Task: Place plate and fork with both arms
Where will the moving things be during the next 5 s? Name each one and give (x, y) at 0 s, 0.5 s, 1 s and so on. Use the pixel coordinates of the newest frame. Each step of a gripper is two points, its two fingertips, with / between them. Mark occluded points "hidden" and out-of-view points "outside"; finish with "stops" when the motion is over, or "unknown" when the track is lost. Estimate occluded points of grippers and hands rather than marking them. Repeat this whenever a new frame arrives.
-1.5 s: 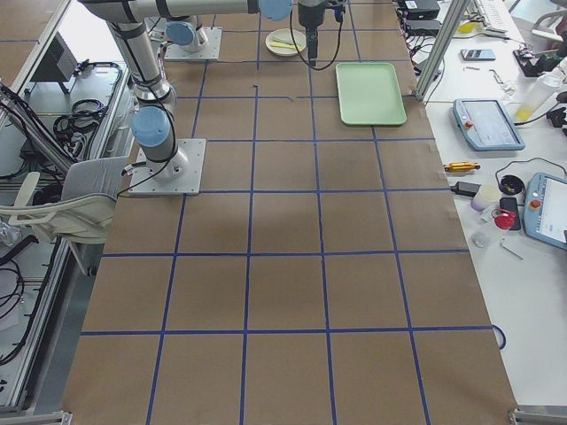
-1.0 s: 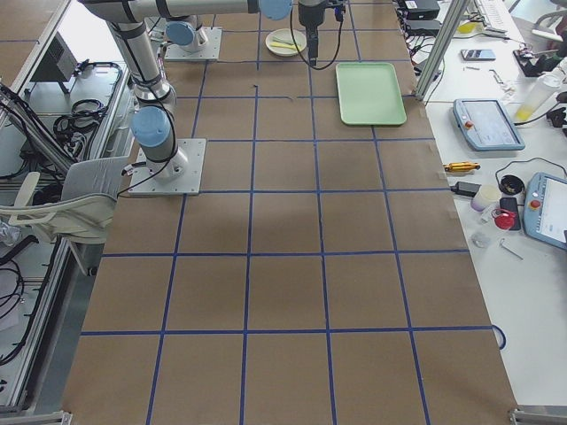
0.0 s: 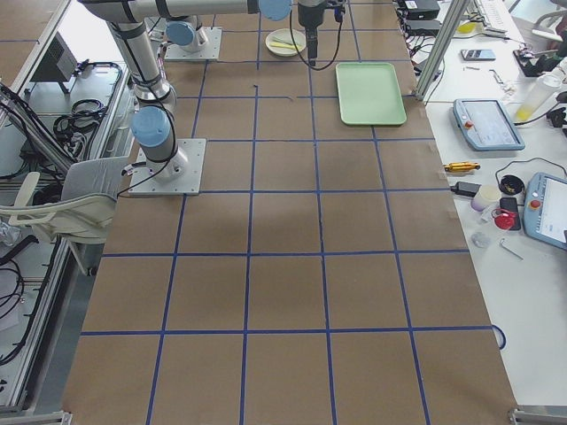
white round plate: (286, 42) (286, 42) (286, 42) (286, 42) (286, 42) (289, 42) (292, 43) (304, 43) (329, 43) (354, 56) (372, 75)
yellow fork: (285, 45) (285, 45) (285, 45) (285, 45) (285, 45) (288, 46) (291, 46) (303, 47) (327, 48) (353, 61) (370, 80)
pale green spoon: (285, 40) (285, 40) (285, 40) (285, 40) (285, 40) (288, 40) (291, 41) (302, 42) (326, 42) (350, 55) (367, 73)
right gripper: outside outside outside outside (291, 31)/(291, 27) (292, 32)/(292, 28) (293, 33)/(293, 30) (304, 34)/(304, 31) (327, 34)/(327, 32) (352, 46)/(352, 43) (369, 64)/(369, 60)

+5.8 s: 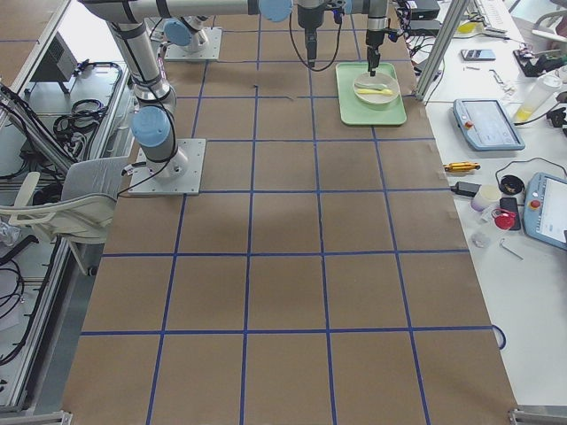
left gripper: (311, 68)/(311, 64) (311, 68)/(311, 64) (311, 68)/(311, 64) (311, 68)/(311, 64) (314, 70)/(314, 65) (334, 78)/(334, 74) (354, 86)/(354, 82) (365, 92)/(365, 88) (364, 94)/(364, 89) stops
right gripper: (372, 76)/(372, 72) (358, 43)/(358, 39) outside outside outside outside outside outside outside outside outside

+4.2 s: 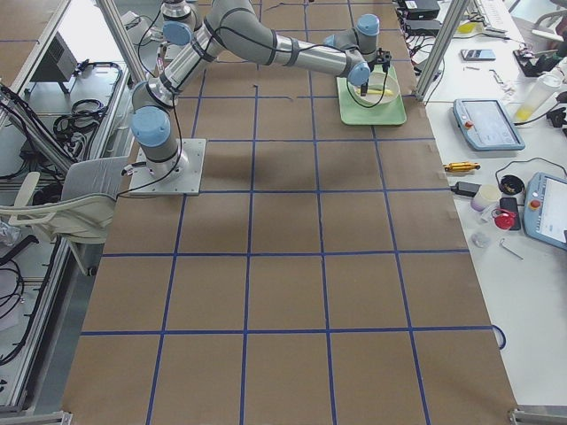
yellow fork: (375, 92) (375, 92) (375, 92) (375, 92) (375, 92) (375, 92) (377, 92) (384, 94) (383, 102) (381, 110) (380, 115)
left gripper: (363, 96)/(363, 90) (363, 96)/(363, 91) (363, 97)/(363, 92) (365, 96)/(365, 92) (368, 95)/(368, 91) (369, 94)/(369, 91) (372, 94)/(372, 91) (379, 97)/(379, 93) (377, 98)/(377, 94) (376, 99)/(375, 94) (360, 95)/(359, 90)

